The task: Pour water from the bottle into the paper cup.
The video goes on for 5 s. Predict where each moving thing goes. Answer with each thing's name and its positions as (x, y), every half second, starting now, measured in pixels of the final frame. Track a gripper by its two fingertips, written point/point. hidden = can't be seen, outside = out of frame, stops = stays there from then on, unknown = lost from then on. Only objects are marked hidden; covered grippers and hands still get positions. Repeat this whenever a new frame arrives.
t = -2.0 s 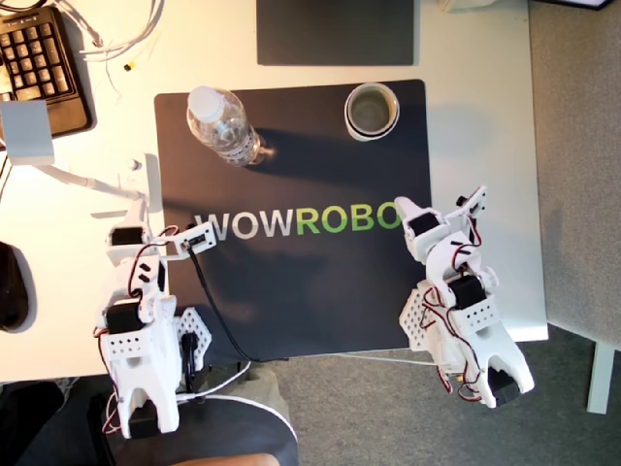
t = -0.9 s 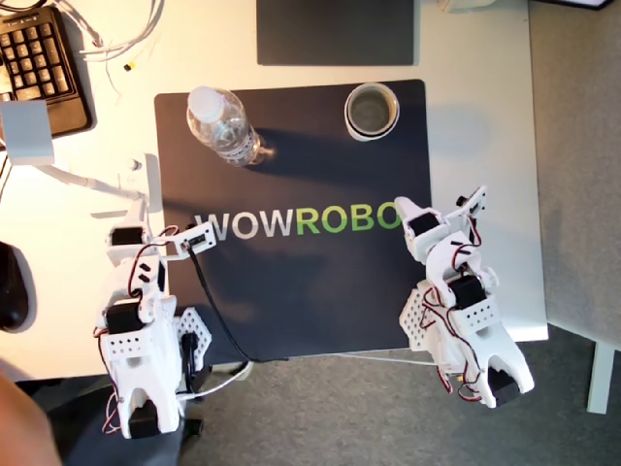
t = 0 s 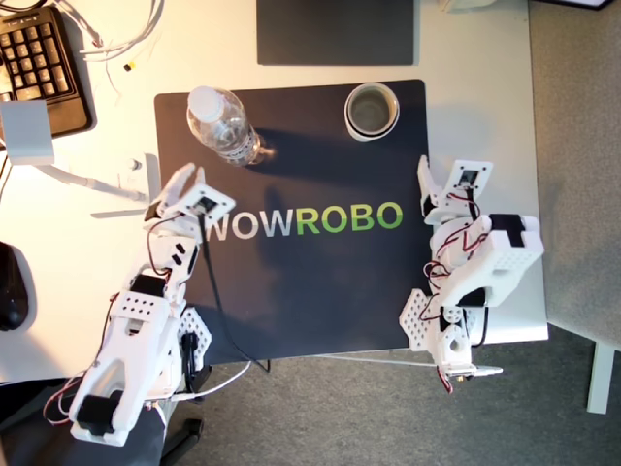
clear plastic water bottle: (227, 126) (227, 126) (229, 120) (261, 111) (256, 81) (235, 65) (215, 68) (224, 74) (236, 78) (252, 83) (259, 84)
paper cup: (372, 112) (372, 112) (372, 112) (372, 111) (372, 108) (376, 98) (378, 106) (364, 151) (360, 160) (364, 146) (368, 143)
left gripper: (191, 164)/(202, 168) (143, 158)/(243, 160) (188, 103)/(273, 122) (241, 94)/(270, 115) (243, 51)/(259, 88) (227, 31)/(244, 70) (221, 35)/(234, 72) (241, 48)/(248, 81) (258, 56)/(260, 87) (275, 61)/(272, 90) (282, 62)/(277, 91)
right gripper: (422, 156)/(427, 158) (406, 146)/(443, 153) (358, 176)/(391, 160) (349, 146)/(390, 130) (338, 124)/(396, 105) (342, 106)/(399, 91) (342, 117)/(399, 98) (331, 165)/(384, 135) (328, 176)/(380, 145) (328, 161)/(384, 135) (330, 158)/(388, 134)

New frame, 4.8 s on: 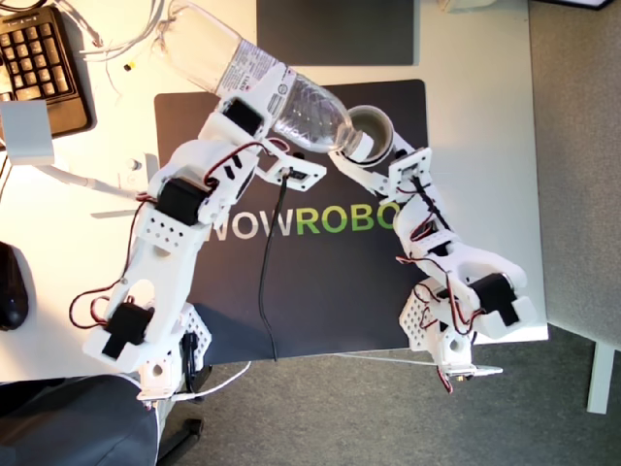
paper cup: (367, 137) (369, 152) (367, 159) (358, 164) (357, 153) (360, 146) (363, 144) (365, 142) (366, 142) (365, 146) (364, 155)
right gripper: (329, 152)/(386, 129) (332, 166)/(391, 142) (330, 173)/(390, 148) (324, 178)/(381, 149) (322, 168)/(380, 140) (323, 161)/(382, 135) (326, 159)/(385, 134) (328, 156)/(388, 133) (329, 155)/(388, 133) (328, 160)/(388, 136) (327, 171)/(387, 145)

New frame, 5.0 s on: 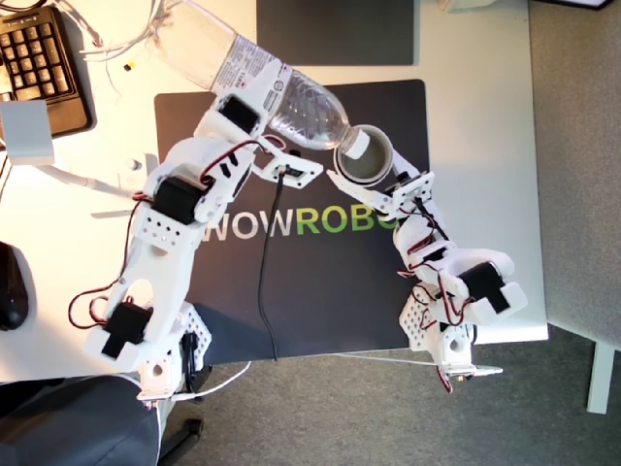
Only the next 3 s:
clear plastic water bottle: (253, 81) (260, 84) (260, 84) (261, 86) stops
paper cup: (364, 155) (356, 165) (356, 165) (356, 164) stops
left gripper: (278, 59)/(273, 88) (284, 63)/(278, 91) (284, 63)/(278, 91) (286, 69)/(278, 96) (285, 70)/(278, 98) stops

